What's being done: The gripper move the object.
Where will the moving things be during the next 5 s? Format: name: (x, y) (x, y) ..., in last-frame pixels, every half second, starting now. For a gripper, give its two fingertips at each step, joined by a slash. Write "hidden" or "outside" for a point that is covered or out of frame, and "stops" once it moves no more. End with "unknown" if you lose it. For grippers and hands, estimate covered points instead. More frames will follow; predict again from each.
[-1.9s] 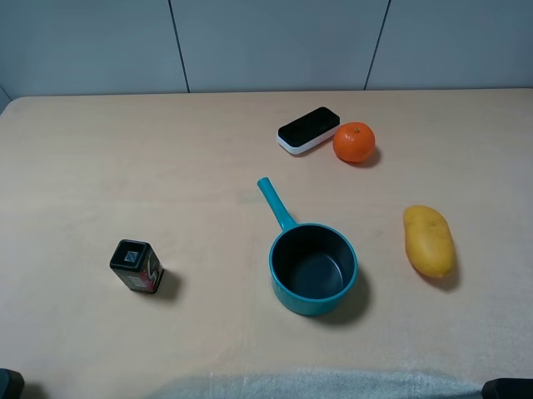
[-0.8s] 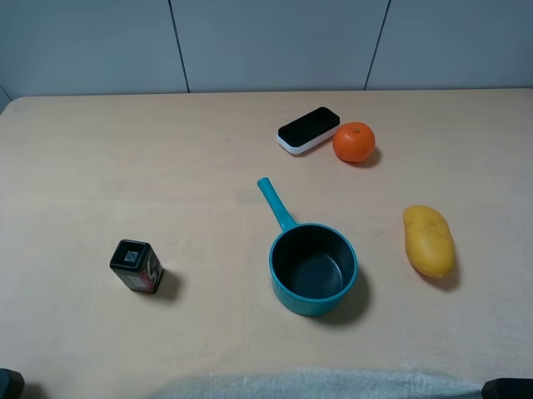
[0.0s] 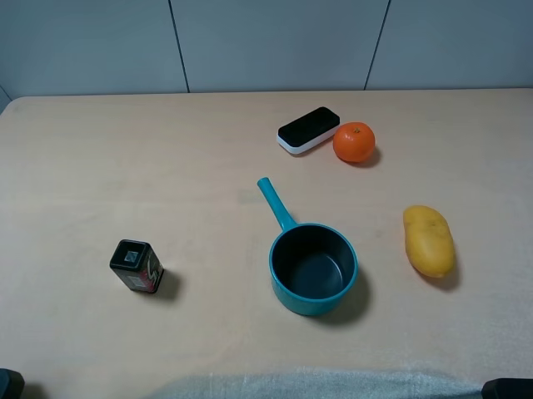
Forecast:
black robot gripper: outside (506, 161)/(531, 161) (488, 163)/(531, 164) (470, 166)/(531, 167) (481, 193)/(531, 197) (464, 210)/(531, 216) (445, 216)/(521, 222) (429, 226)/(501, 228) (413, 237)/(479, 235) (398, 247)/(459, 241) (400, 252)/(458, 245)

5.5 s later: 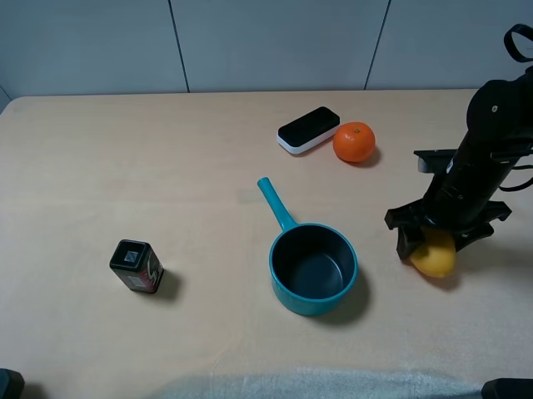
yellow mango: (429, 241) (432, 241) (436, 236) (450, 225) (451, 212) (407, 183) (363, 153) (305, 125) (253, 107) (233, 111) (232, 117)
black robot gripper: (402, 256)/(457, 249) (405, 256)/(455, 248) (407, 251)/(459, 244) (417, 239)/(473, 232) (415, 225)/(475, 220) (371, 198)/(431, 189) (328, 171)/(388, 158) (273, 143)/(328, 131) (226, 124)/(274, 116) (208, 125)/(251, 120) (209, 127)/(248, 122)

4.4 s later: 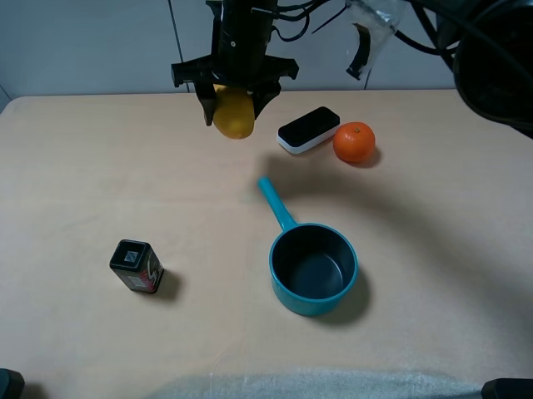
yellow mango: (233, 109) (232, 115) (231, 121) (234, 128) stops
black robot gripper: (208, 125)/(252, 119) (209, 127)/(249, 122) (210, 129)/(246, 124) (214, 136)/(249, 131) (212, 144)/(254, 137) (208, 146)/(258, 136) (207, 134)/(260, 123) (215, 119)/(271, 105) (220, 73)/(281, 62) (266, 80)/(331, 61) (330, 103)/(402, 74)

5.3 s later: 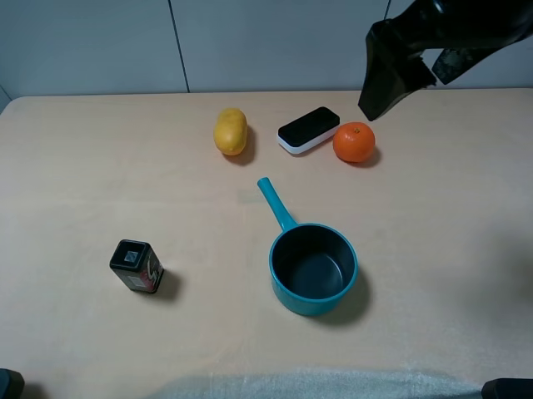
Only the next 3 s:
black robot gripper: (367, 116)/(442, 81) (422, 145)/(509, 111) (456, 180)/(531, 154) outside outside outside outside

